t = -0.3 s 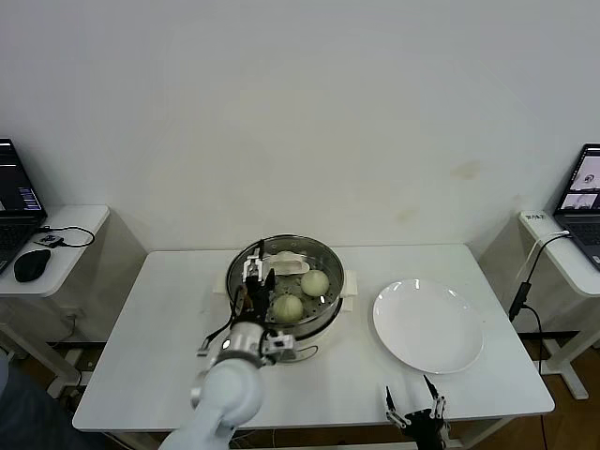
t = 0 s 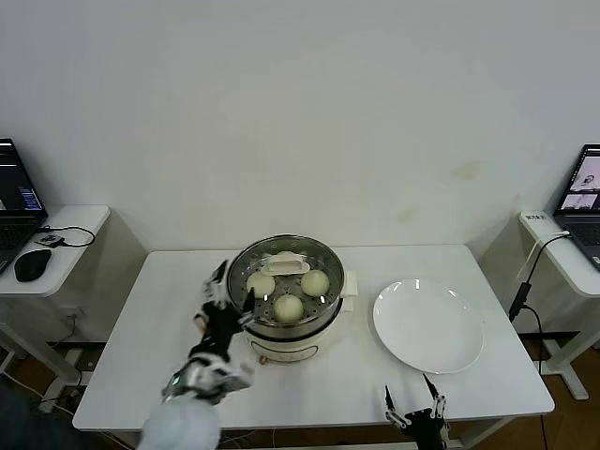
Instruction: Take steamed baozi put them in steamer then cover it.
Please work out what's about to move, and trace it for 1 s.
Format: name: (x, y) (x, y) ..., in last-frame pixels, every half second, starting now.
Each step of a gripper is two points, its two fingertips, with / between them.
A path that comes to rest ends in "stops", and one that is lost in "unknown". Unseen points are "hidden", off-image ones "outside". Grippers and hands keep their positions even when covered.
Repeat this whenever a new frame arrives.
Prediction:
robot's left gripper: (236, 255)/(259, 283) (180, 314)/(222, 325) (160, 354)/(202, 353)

